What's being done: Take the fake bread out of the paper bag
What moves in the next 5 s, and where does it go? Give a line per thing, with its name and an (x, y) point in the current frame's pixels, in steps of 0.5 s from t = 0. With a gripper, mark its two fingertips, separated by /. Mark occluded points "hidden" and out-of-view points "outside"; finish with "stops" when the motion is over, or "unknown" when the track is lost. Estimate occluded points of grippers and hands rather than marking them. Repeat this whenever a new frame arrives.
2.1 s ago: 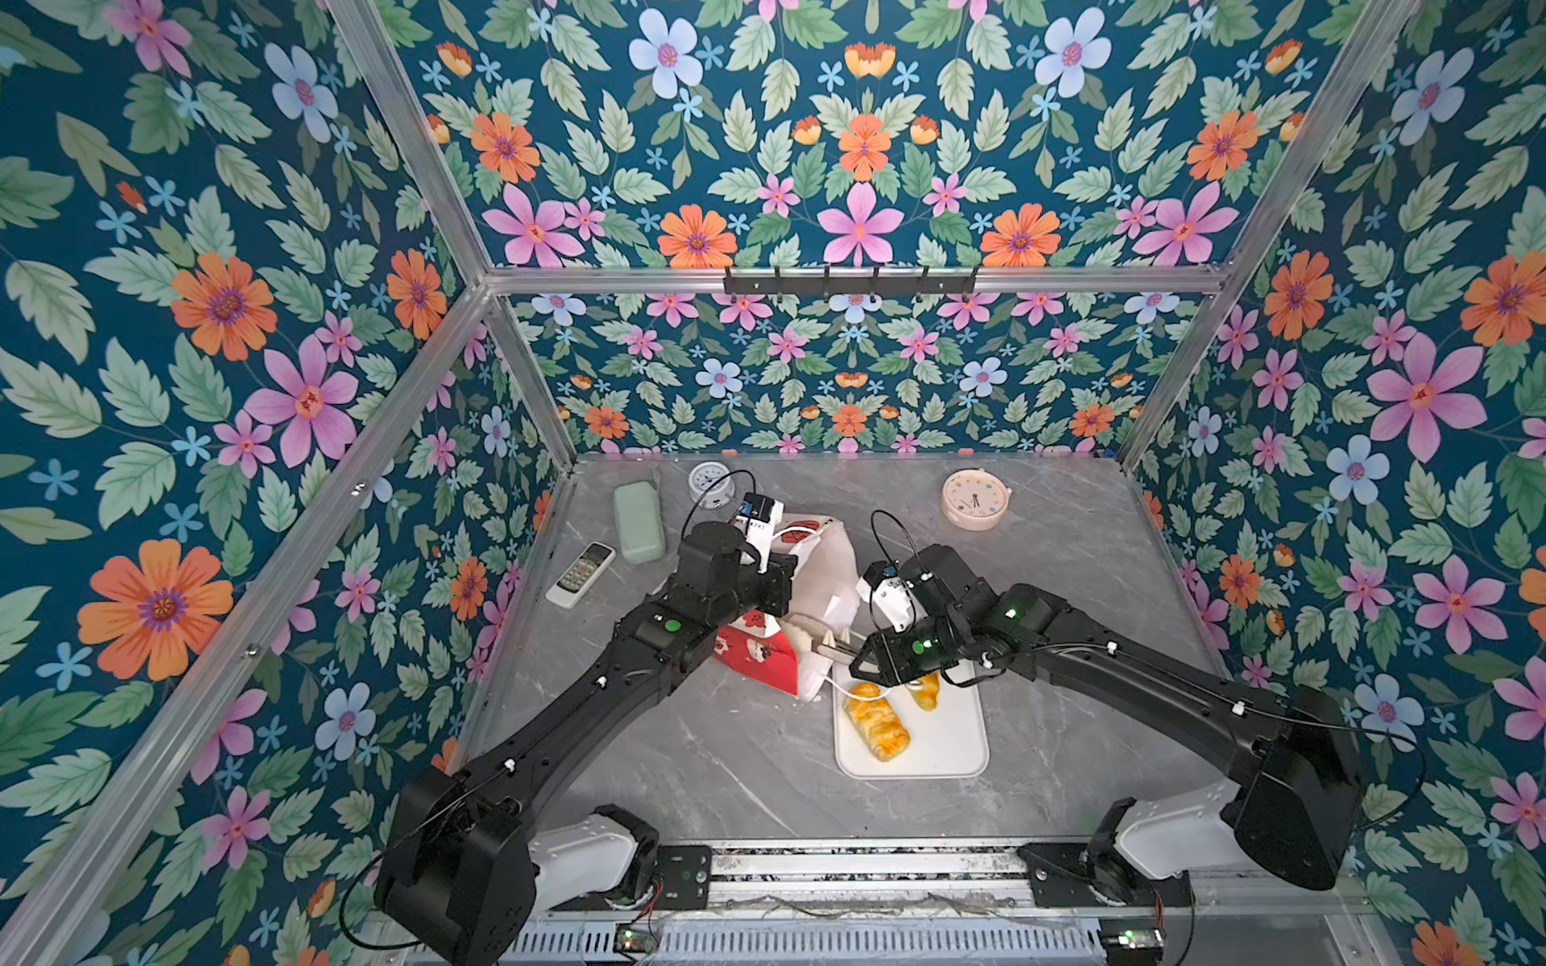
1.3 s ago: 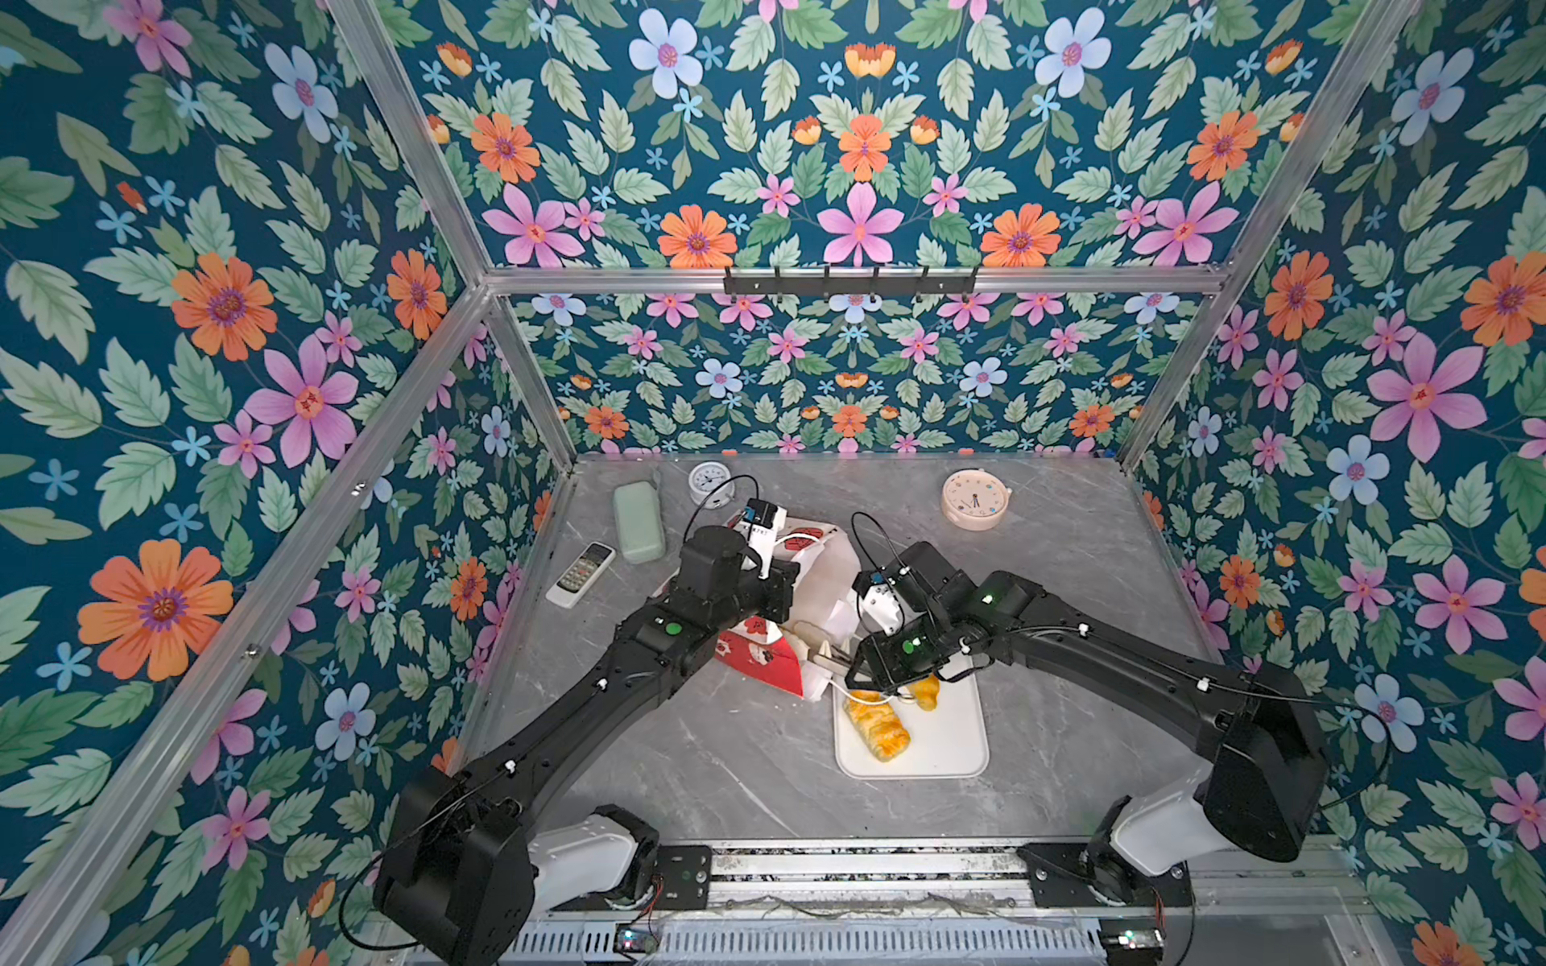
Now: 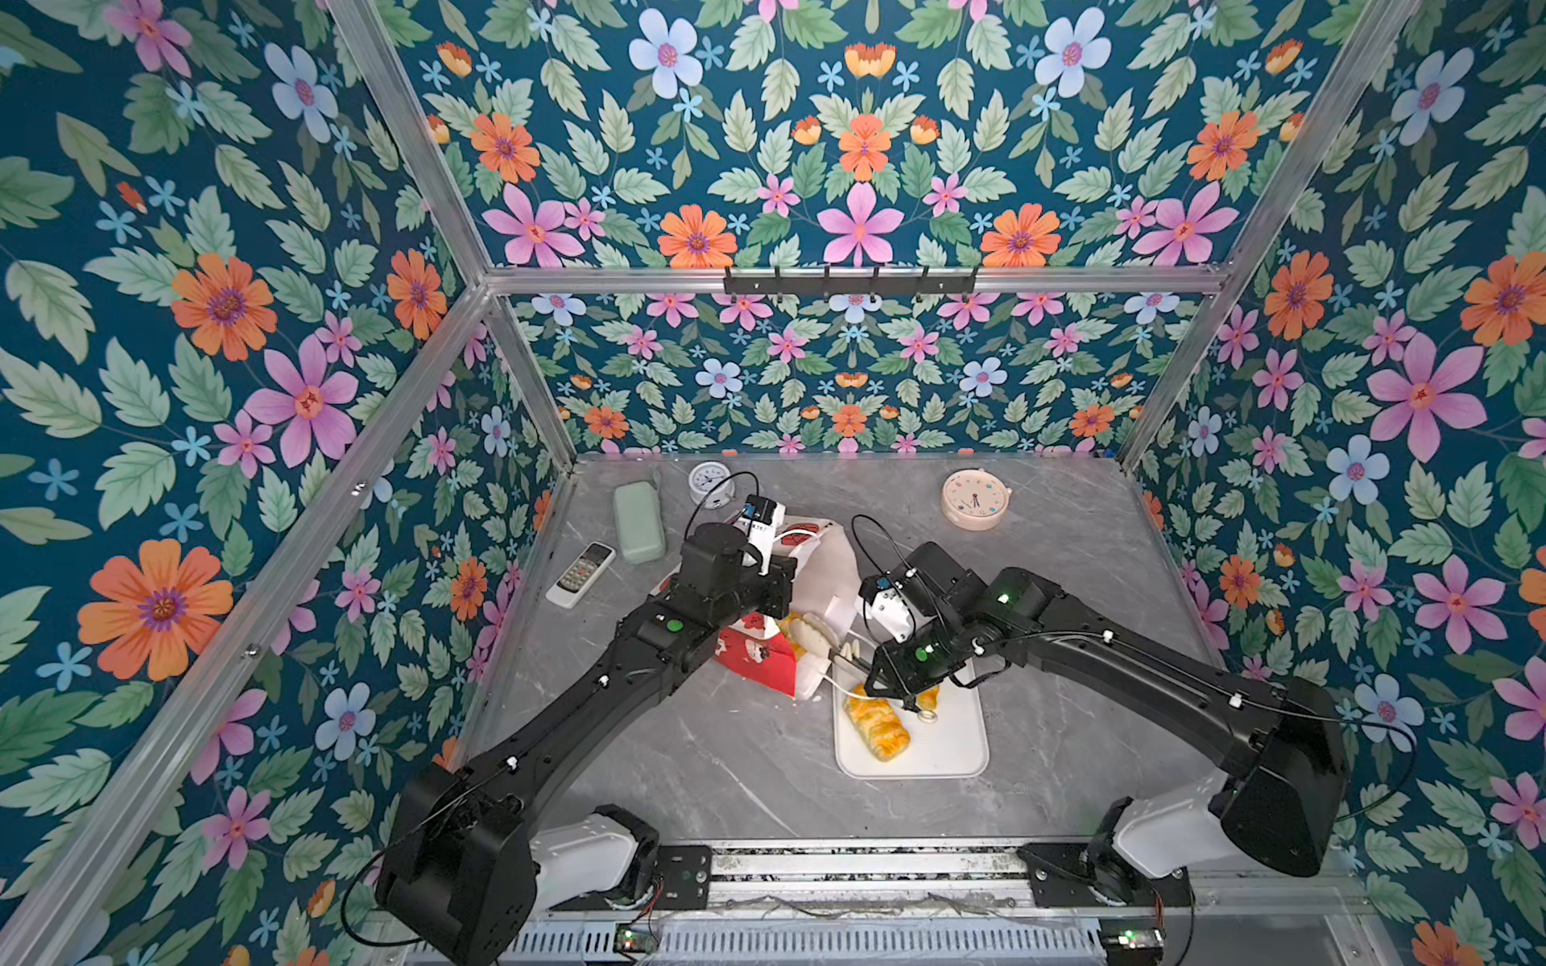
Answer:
ring-shaped fake bread: (795, 630) (829, 613) (893, 610) (946, 606) (963, 669) (959, 696) (955, 712) stops
cream tongs: (853, 659) (908, 654) (967, 664) (1010, 678) (1028, 742) (1022, 767) (1019, 781) (1018, 788) (1031, 764) (964, 688) (878, 641)
robot's right gripper: (869, 690)/(880, 685) (918, 686)/(930, 680) (985, 695)/(999, 691) (1008, 702)/(1023, 701) (1027, 772)/(1040, 776) (1018, 802)/(1033, 804) (1019, 821)/(1034, 823) (1025, 826)/(1049, 829) (1035, 796)/(1060, 799) (990, 722)/(1008, 717) (875, 665)/(890, 655)

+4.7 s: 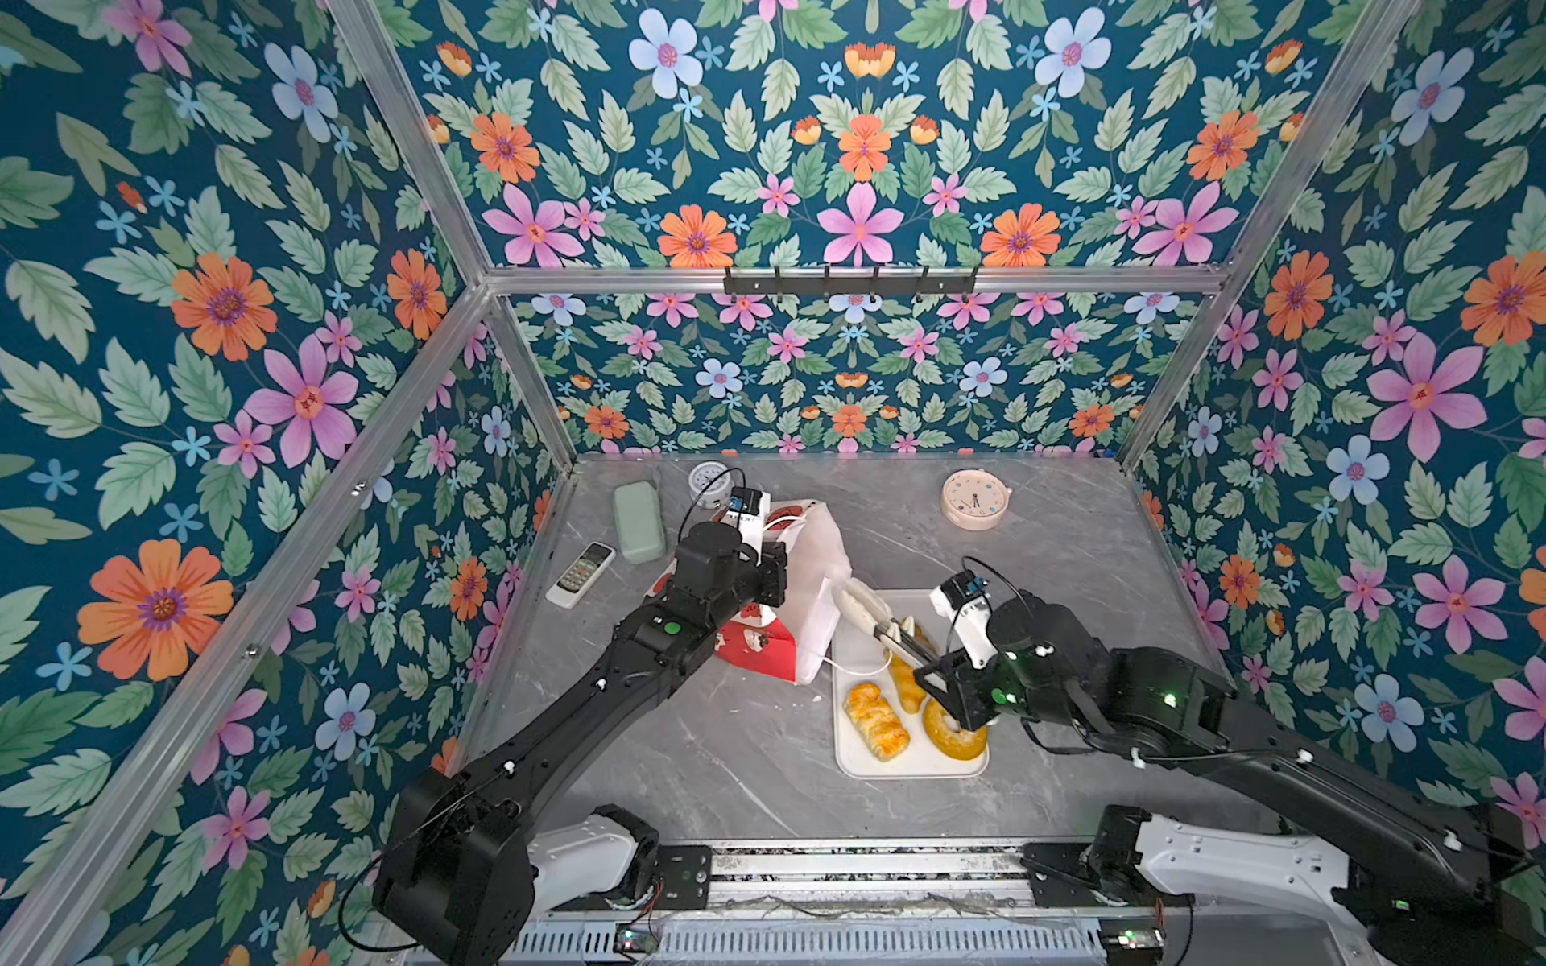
cream tongs: (903, 642) (855, 640) (815, 648) (801, 641) (788, 635) (779, 637) (784, 636) stops
robot's left gripper: (783, 544)/(783, 544) (783, 550)/(783, 550) (783, 565)/(783, 565) (789, 569)/(789, 569) (794, 571)/(794, 571) (797, 570)/(797, 570) (797, 567)/(797, 567) (793, 562)/(793, 563) (793, 562)/(793, 562) (799, 568)/(799, 568) (808, 579)/(808, 579)
robot's right gripper: (916, 675)/(932, 666) (865, 661)/(879, 654) (823, 664)/(837, 656) (808, 656)/(825, 649) (794, 647)/(812, 642) (787, 654)/(801, 651) (789, 651)/(800, 649) (813, 645)/(824, 642) (824, 650)/(834, 648) (804, 645)/(822, 645) (799, 642)/(816, 645)

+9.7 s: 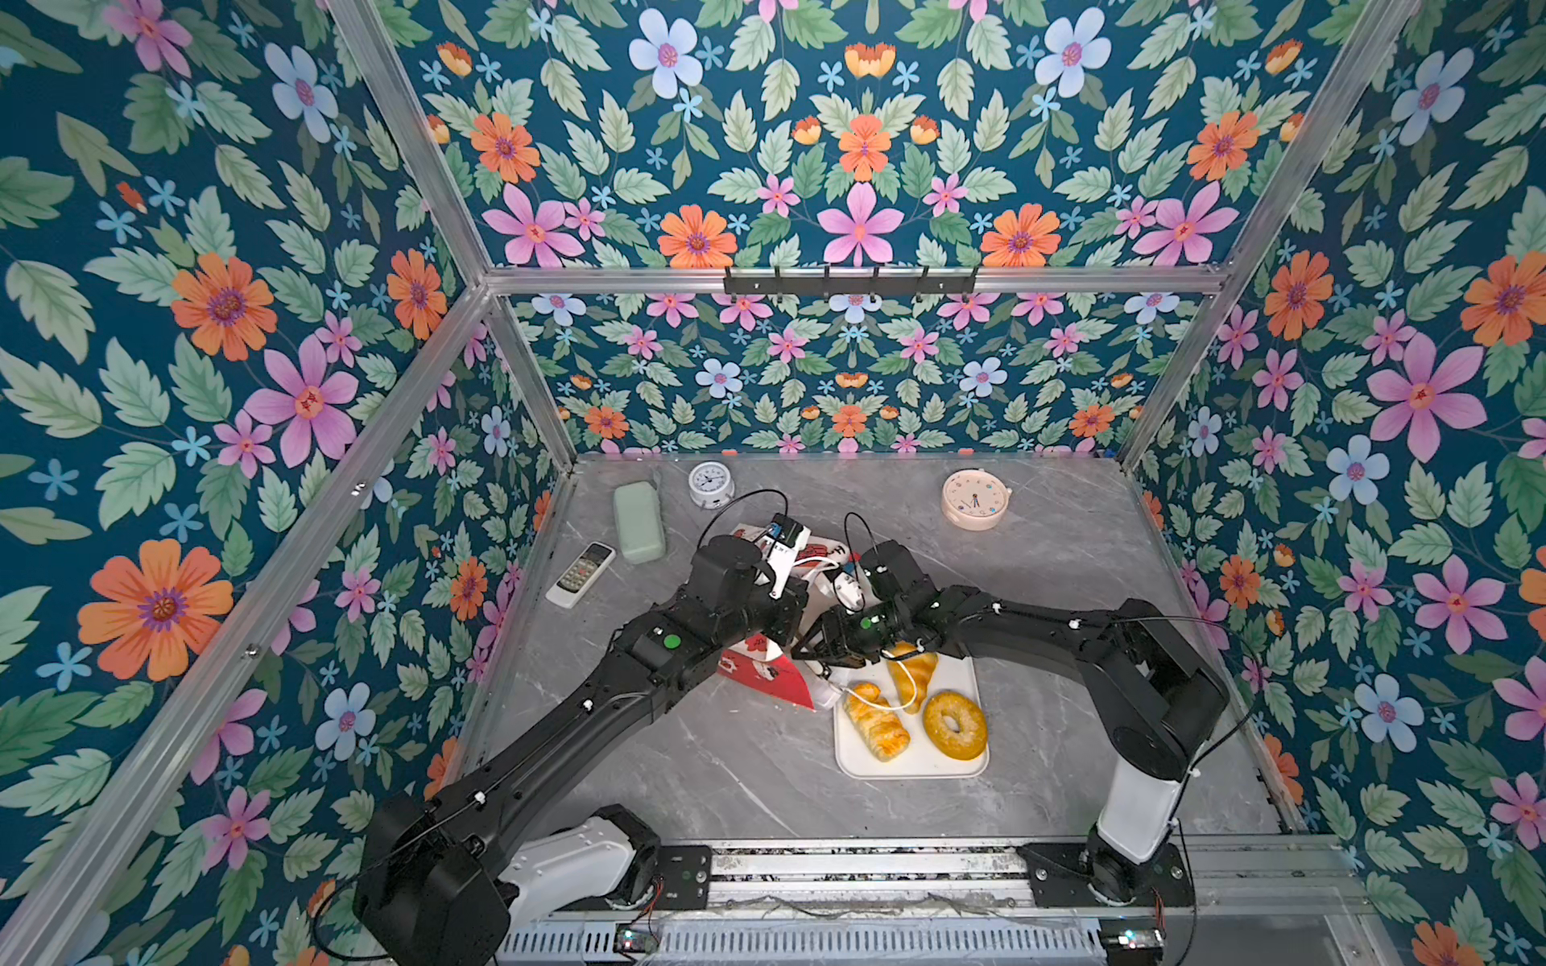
robot's right gripper: (794, 652)/(807, 656) (789, 657)/(799, 661) (794, 660)/(803, 663) (806, 661)/(815, 664) (818, 659)/(827, 660) (825, 666)/(834, 668) (818, 659)/(831, 661) (809, 647)/(822, 650) (808, 653)/(820, 656) stops

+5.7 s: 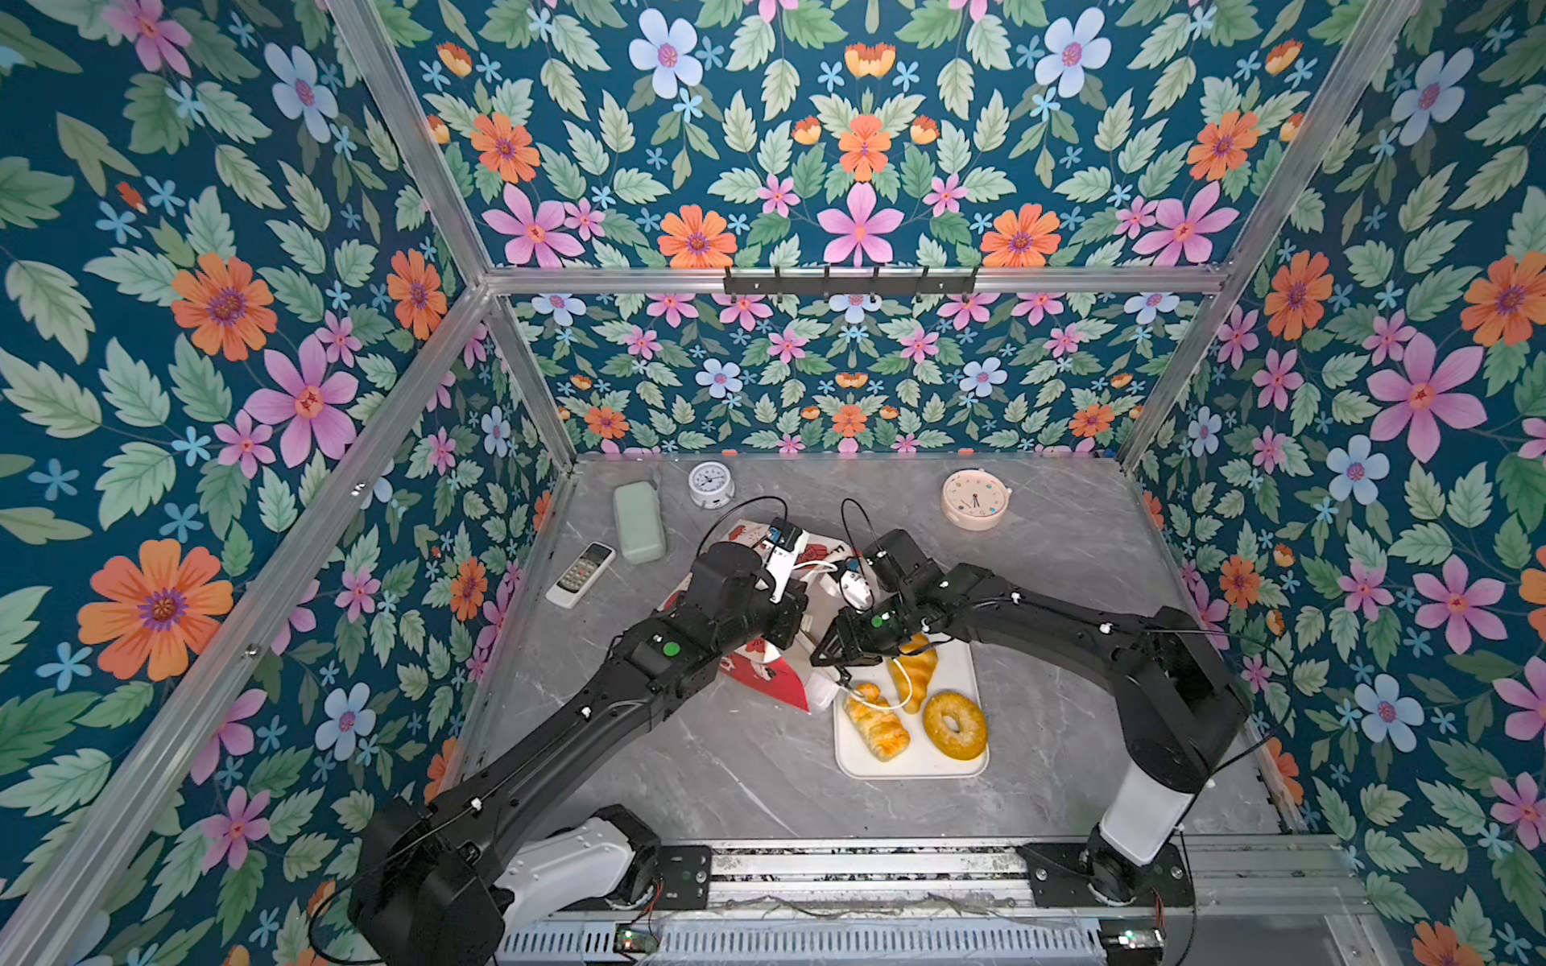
cream tongs: (797, 642) (807, 642) (797, 642) (783, 635) (771, 630) (764, 632) (773, 636) (784, 637) (791, 636) (795, 635) (804, 644)
robot's right gripper: (814, 658)/(822, 659) (823, 659)/(830, 660) (811, 661)/(823, 664) (797, 650)/(810, 654) (787, 647)/(801, 651) (782, 652)/(787, 653) (788, 652)/(796, 654) (808, 655)/(816, 657) (819, 659)/(826, 661) (797, 644)/(804, 646) (820, 666)/(827, 668)

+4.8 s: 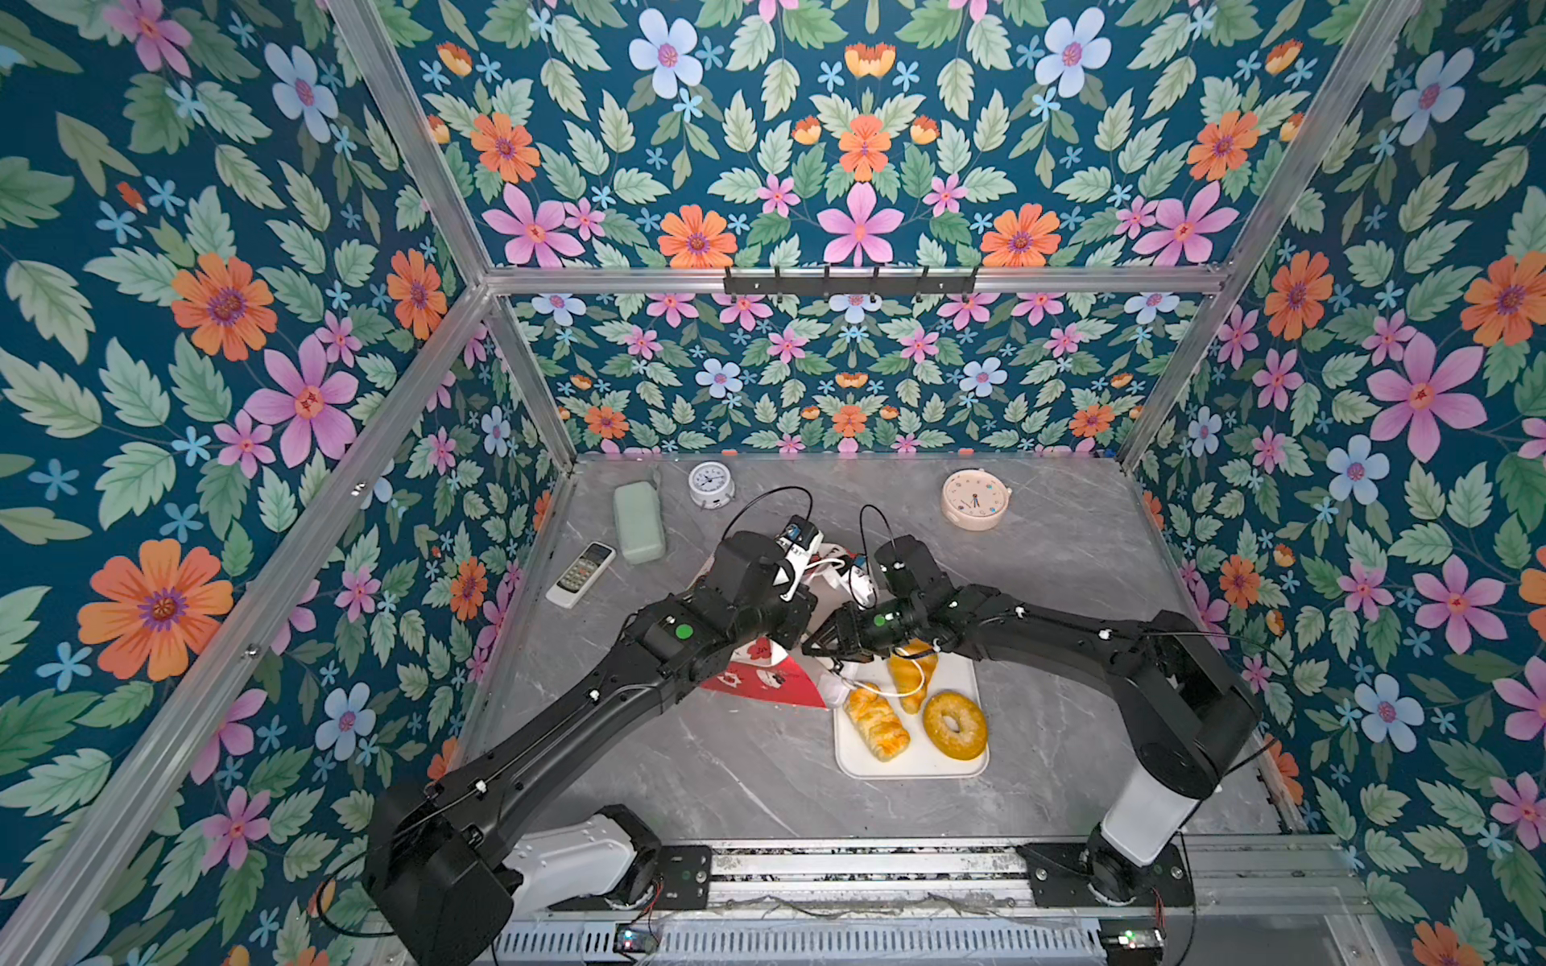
cream tongs: (795, 635) (819, 657) (810, 664) (800, 669) (791, 667) (782, 663) (769, 660) (769, 659) (779, 659) (794, 658) (812, 657)
robot's left gripper: (809, 590)/(809, 590) (796, 634)/(796, 634) (790, 623)/(790, 623) stops
robot's right gripper: (805, 648)/(812, 650) (828, 673)/(835, 675) (813, 673)/(820, 674) (811, 689)/(818, 692) (800, 683)/(810, 688) (792, 677)/(802, 683) (777, 673)/(788, 679) (772, 676)/(779, 679) (782, 676)/(789, 679) (805, 673)/(811, 676) (821, 674)/(827, 677)

